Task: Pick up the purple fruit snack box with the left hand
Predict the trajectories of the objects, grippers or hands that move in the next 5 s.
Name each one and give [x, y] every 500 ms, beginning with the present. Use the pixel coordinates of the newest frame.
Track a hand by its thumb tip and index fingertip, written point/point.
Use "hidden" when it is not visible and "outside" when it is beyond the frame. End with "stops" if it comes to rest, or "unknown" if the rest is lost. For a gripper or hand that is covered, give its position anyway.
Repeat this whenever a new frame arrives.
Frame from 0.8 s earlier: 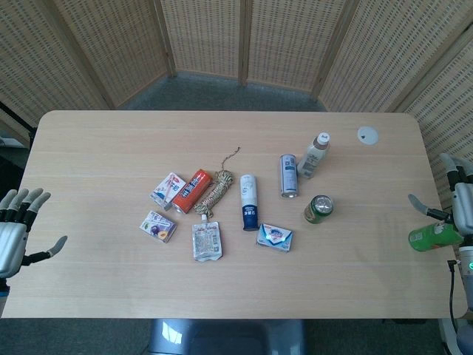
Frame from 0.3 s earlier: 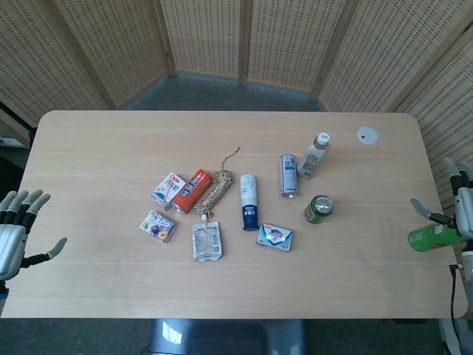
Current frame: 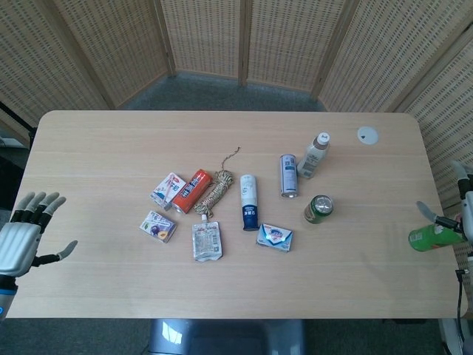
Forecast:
purple fruit snack box: [158, 227] [158, 227] [158, 227] [158, 227] [158, 227] [158, 227] [158, 228] [157, 230] [155, 234] [150, 228] [132, 193]
left robot hand: [76, 242]/[65, 198] [103, 240]/[98, 204] [127, 237]/[125, 208] [140, 237]/[140, 207] [142, 241]/[149, 204] [145, 242]/[157, 205] [151, 242]/[162, 209] [152, 246]/[160, 219] [150, 248]/[158, 221] [146, 240]/[154, 213] [131, 207]/[135, 178]
right robot hand: [418, 203]/[453, 162] [423, 204]/[460, 163] [429, 205]/[468, 164] [436, 205]/[472, 166] [443, 205]/[472, 168] [450, 206]/[472, 170] [456, 208]/[472, 172] [460, 209]/[472, 174] [462, 210]/[472, 175] [460, 211]/[472, 176] [449, 213]/[472, 176]

